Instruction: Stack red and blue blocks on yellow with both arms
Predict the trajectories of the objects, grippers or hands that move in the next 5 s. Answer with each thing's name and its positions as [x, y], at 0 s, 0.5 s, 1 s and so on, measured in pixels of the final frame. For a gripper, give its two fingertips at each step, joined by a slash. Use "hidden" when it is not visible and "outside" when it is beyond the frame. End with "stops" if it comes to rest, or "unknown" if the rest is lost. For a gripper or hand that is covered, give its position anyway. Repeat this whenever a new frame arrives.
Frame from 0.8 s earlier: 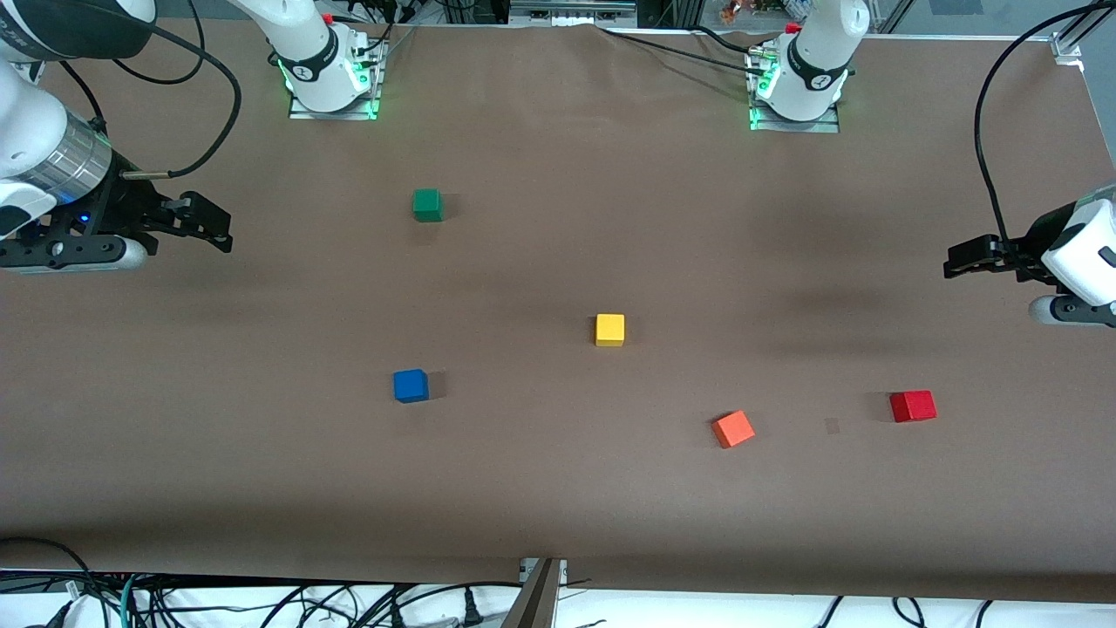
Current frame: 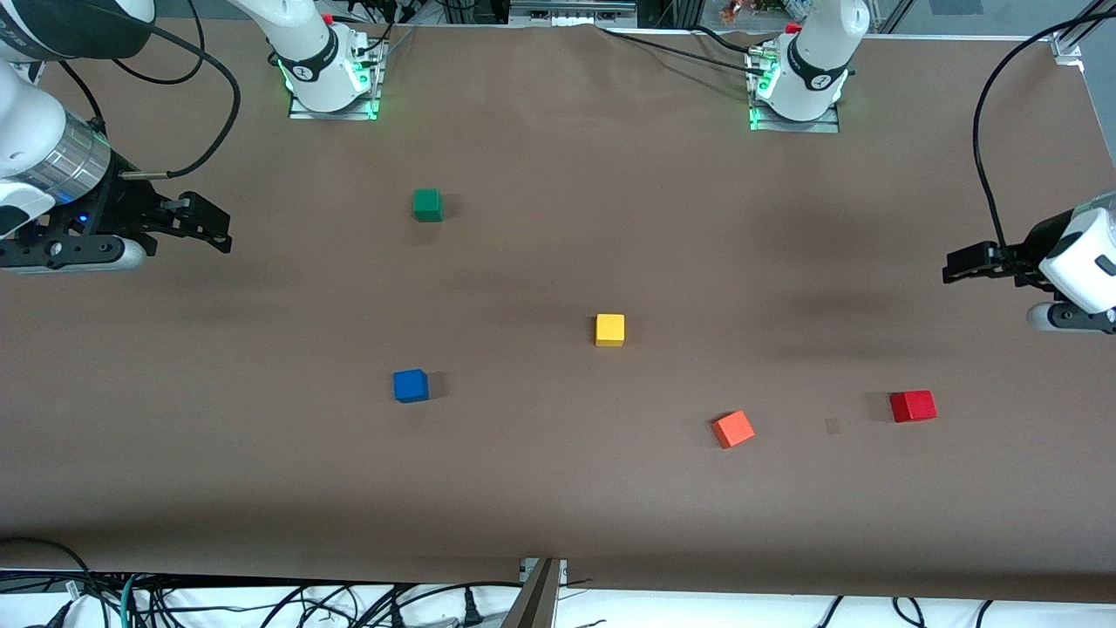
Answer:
red block: [912, 406] [912, 406] [912, 406] [912, 406] [879, 406] [814, 406] [751, 399] [694, 365] [638, 332] [610, 316] [610, 316]
blue block: [410, 386] [410, 386] [410, 386] [410, 386] [410, 386] [410, 386] [410, 385] [412, 385] [414, 384] [410, 370] [405, 332]
robot's left gripper: [947, 276]/[1014, 279] [927, 359]/[986, 359] [924, 403]/[974, 400] [901, 407]/[947, 404] [901, 408]/[930, 406] [855, 422]/[884, 424] [712, 386]/[742, 391] [622, 330]/[651, 335] [594, 303]/[622, 308] stops
robot's right gripper: [157, 251]/[226, 248] [178, 269]/[245, 266] [250, 326]/[308, 322] [283, 343]/[338, 338] [336, 372]/[387, 364] [365, 386]/[413, 378] [382, 383]/[427, 376] [397, 384]/[431, 378] [403, 385]/[429, 380] [394, 368]/[422, 363] [388, 329]/[421, 325]

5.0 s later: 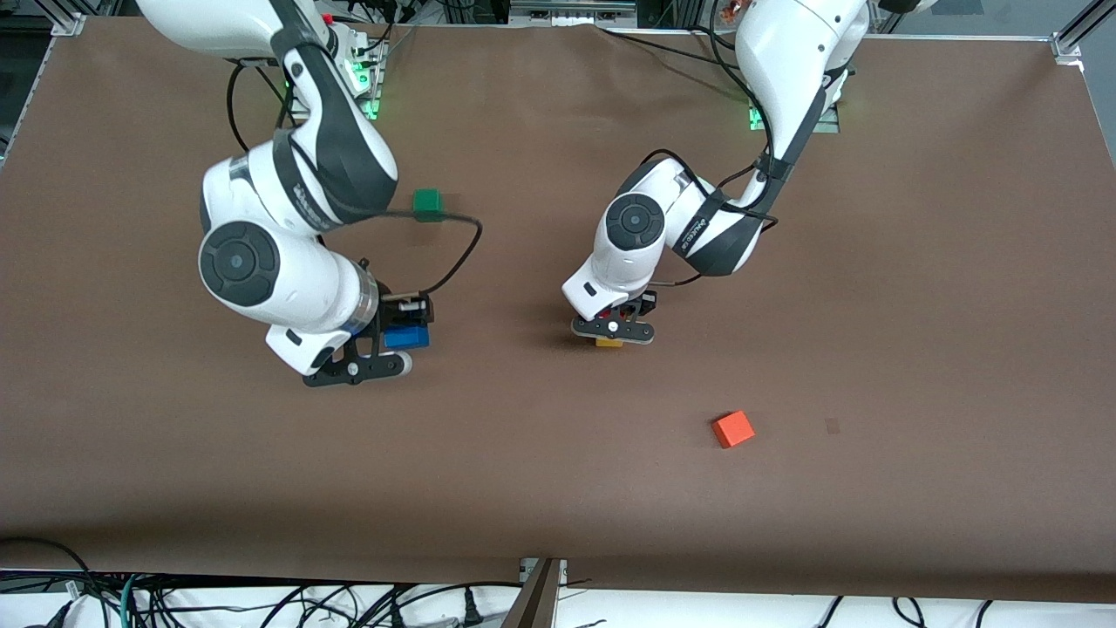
blue block: [405, 331] [418, 330] [428, 332] [490, 326] [554, 317] [579, 313] [605, 309] stops
robot's left gripper: [594, 310]/[622, 314] [593, 312]/[621, 316] [598, 315]/[645, 319] [726, 371]/[784, 365] [856, 389]/[916, 381] [975, 336]/[1045, 335] [967, 273]/[1038, 274] stops
robot's right gripper: [388, 328]/[421, 324] [389, 325]/[423, 322] [411, 324]/[446, 322] [450, 326]/[484, 327] [570, 304]/[601, 308] [597, 296]/[627, 299] [593, 301]/[623, 303] [593, 305]/[625, 308] [583, 303]/[631, 307] [505, 318]/[558, 334] [348, 316]/[404, 334]

